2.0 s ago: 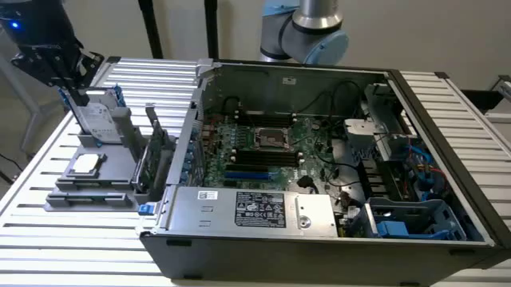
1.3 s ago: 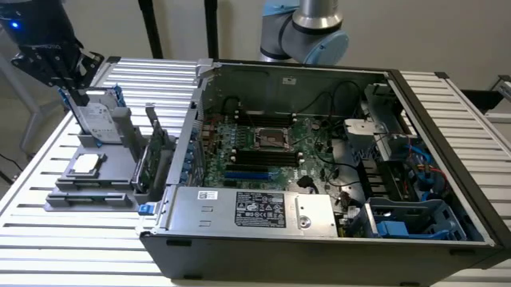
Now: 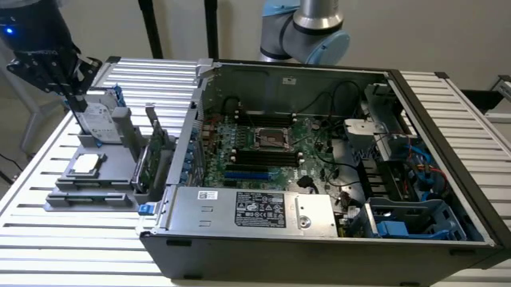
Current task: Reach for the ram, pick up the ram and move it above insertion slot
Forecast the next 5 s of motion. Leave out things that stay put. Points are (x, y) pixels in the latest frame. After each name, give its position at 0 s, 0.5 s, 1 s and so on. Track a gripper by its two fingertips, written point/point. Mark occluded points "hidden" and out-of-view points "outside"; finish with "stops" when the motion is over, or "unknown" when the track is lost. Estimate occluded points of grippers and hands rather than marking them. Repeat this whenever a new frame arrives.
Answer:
gripper: (83, 109)/(83, 109) (80, 118)/(80, 118) (75, 128)/(75, 128) (70, 140)/(70, 140) (65, 150)/(65, 150) stops

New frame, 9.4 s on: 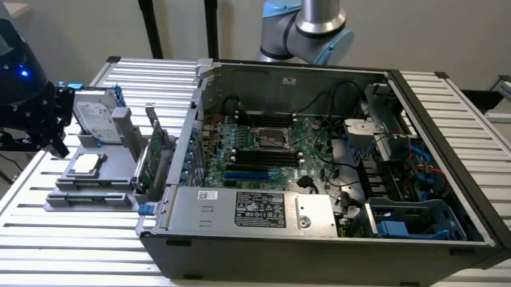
gripper: (63, 156)/(63, 156) (63, 156)/(63, 156) (63, 155)/(63, 156) (64, 155)/(63, 155) (64, 155)/(63, 155) (64, 155)/(64, 155) (64, 154)/(63, 157) (69, 151)/(63, 164) (72, 153)/(64, 170) (72, 158)/(65, 174) (73, 162)/(66, 178)

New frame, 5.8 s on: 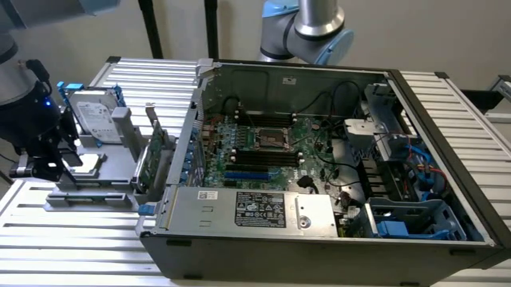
gripper: (77, 167)/(70, 184) (79, 171)/(72, 187) (81, 174)/(75, 191) (82, 178)/(76, 194) (84, 182)/(78, 198) (86, 185)/(80, 201) (88, 187)/(82, 204) (90, 190)/(85, 206) (92, 192)/(87, 208) stops

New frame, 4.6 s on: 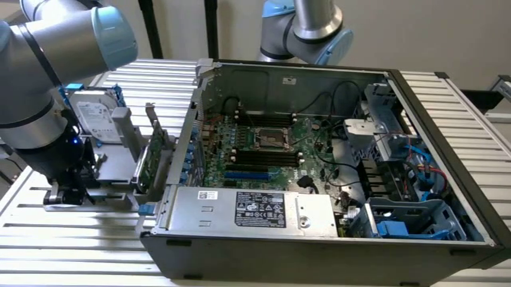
green RAM stick: (88, 199) (88, 199) (88, 198) (89, 196) (89, 196) (89, 196) (89, 196) (88, 194) (86, 193) (82, 187) (78, 180)
gripper: (94, 191)/(89, 206) (94, 190)/(89, 206) (93, 195)/(91, 202) (93, 198)/(92, 199) (93, 198)/(92, 199) (93, 198)/(93, 199) (93, 197)/(92, 198) (92, 195)/(91, 197) (91, 194)/(91, 195) (88, 190)/(88, 191) (84, 183)/(83, 185)

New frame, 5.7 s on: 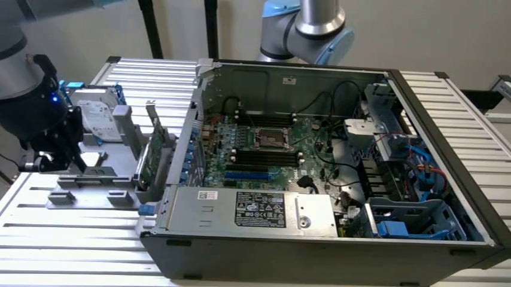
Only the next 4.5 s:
green RAM stick: (73, 171) (80, 162) (86, 152) (93, 143) (100, 133) (108, 126) (117, 120) (131, 118) (144, 117) (157, 115)
gripper: (80, 172)/(79, 174) (85, 164)/(85, 166) (94, 155)/(94, 157) (103, 146)/(102, 147) (111, 135)/(110, 137) (118, 124)/(118, 125) (128, 119)/(127, 120) (140, 117)/(140, 119) (153, 116)/(153, 117) (167, 114)/(166, 116)

